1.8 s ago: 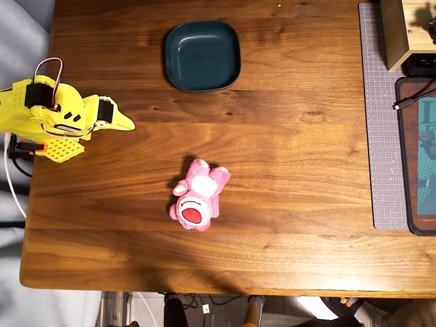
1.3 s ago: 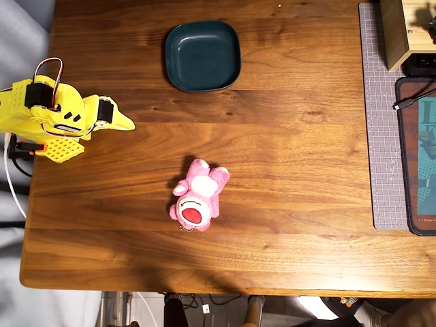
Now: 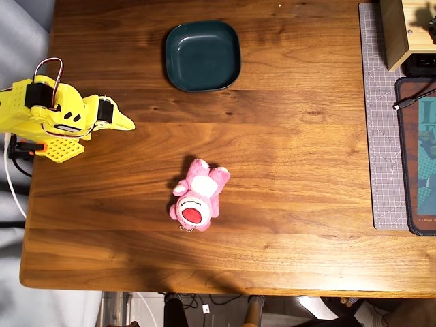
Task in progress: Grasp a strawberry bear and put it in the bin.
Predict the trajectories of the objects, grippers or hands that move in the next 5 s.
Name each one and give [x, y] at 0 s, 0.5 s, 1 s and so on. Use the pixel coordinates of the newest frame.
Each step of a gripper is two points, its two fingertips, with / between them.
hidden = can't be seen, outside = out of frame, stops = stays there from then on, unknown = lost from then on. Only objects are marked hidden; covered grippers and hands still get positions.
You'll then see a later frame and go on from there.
yellow robot gripper: [135, 126]/[133, 128] [135, 126]/[133, 128] [135, 126]/[133, 128] [135, 126]/[133, 128] [135, 126]/[133, 128] [143, 130]/[140, 131] [169, 150]/[163, 150] [196, 171]/[186, 169] [219, 190]/[202, 185] [221, 194]/[191, 183] [227, 193]/[186, 180]

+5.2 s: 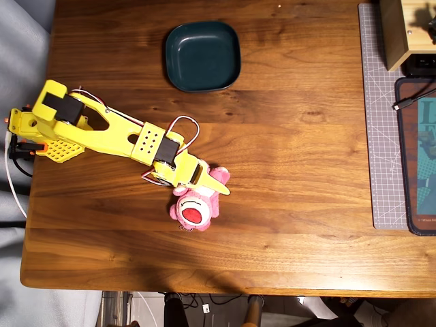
pink plush strawberry bear: [199, 196] [199, 196] [191, 192] [188, 154] [187, 110] [195, 51] [192, 32] [205, 29] [219, 27] [230, 34] [229, 36]
yellow robot gripper: [230, 193]/[185, 178] [227, 202]/[181, 183] [196, 188]/[181, 183] [196, 149]/[183, 147] [198, 104]/[186, 105] [201, 40]/[187, 47] [193, 18]/[179, 28] [195, 11]/[178, 27] [198, 4]/[176, 25] [194, 9]/[176, 27] [175, 47]/[167, 54]

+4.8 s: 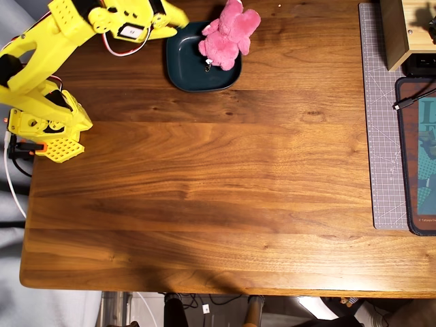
yellow robot gripper: [187, 22]/[176, 32] [158, 83]/[152, 88] [140, 121]/[137, 123] [139, 124]/[136, 126] stops

